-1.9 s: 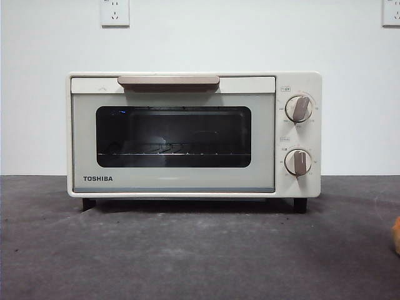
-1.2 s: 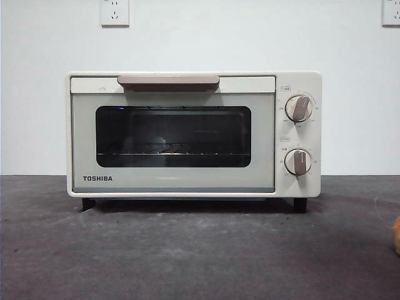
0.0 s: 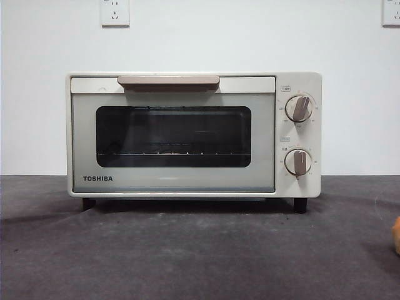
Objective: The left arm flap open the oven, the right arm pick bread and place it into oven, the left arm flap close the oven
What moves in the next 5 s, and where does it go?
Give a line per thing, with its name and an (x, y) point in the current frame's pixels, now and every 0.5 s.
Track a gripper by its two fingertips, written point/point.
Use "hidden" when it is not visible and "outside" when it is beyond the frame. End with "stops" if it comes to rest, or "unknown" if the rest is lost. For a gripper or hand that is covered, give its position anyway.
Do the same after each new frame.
golden bread: (397, 236) (397, 236) (397, 236) (397, 236) (397, 236) (397, 236) (397, 236) (397, 236) (397, 236) (396, 194) (393, 101)
right gripper: outside outside outside outside outside outside (398, 190)/(399, 190) (398, 235)/(399, 235) (399, 245)/(399, 245) (399, 193)/(399, 196) outside

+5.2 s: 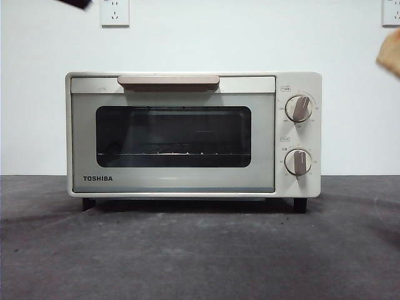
golden bread: (392, 54) hidden hidden hidden hidden hidden hidden hidden hidden (313, 38) (220, 98)
oven door with window and handle: (173, 134) (173, 134) (173, 134) (172, 134) (169, 138) (165, 151) (162, 177) (161, 205) (161, 213) stops
left gripper: (84, 9)/(91, 2) (148, 60)/(154, 54) (159, 78)/(165, 74) (160, 82)/(167, 76) (159, 100)/(166, 94) (149, 138)/(158, 130) (128, 185)/(137, 177) (114, 204)/(123, 197) (82, 125)/(91, 117) (36, 34)/(46, 25) outside

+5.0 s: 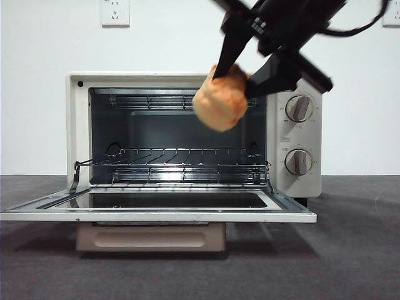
golden bread: (221, 97) (201, 117) (214, 131) (213, 144) (213, 144) (213, 144) (213, 144) (213, 144) (214, 142) (216, 137) (213, 139)
oven door with window and handle: (161, 213) (161, 213) (161, 213) (161, 213) (161, 213) (161, 213) (161, 213) (161, 213) (162, 201) (168, 161) (174, 137)
left gripper: outside outside outside outside outside (6, 105)/(14, 98) (14, 131)/(21, 124) outside (9, 233)/(15, 228) (41, 189)/(47, 183) (81, 107)/(85, 103)
right gripper: (213, 81)/(244, 97) (194, 105)/(220, 117) (206, 121)/(232, 131) (199, 108)/(249, 126) (223, 38)/(283, 61) outside outside outside outside outside outside

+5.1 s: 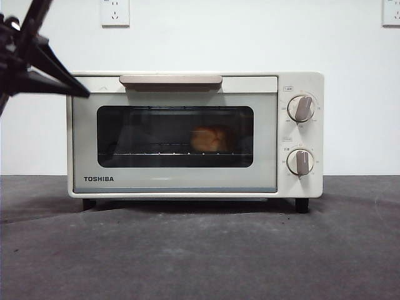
left gripper: (86, 97)/(89, 93) (63, 42)/(67, 37) outside outside outside outside outside outside outside outside outside

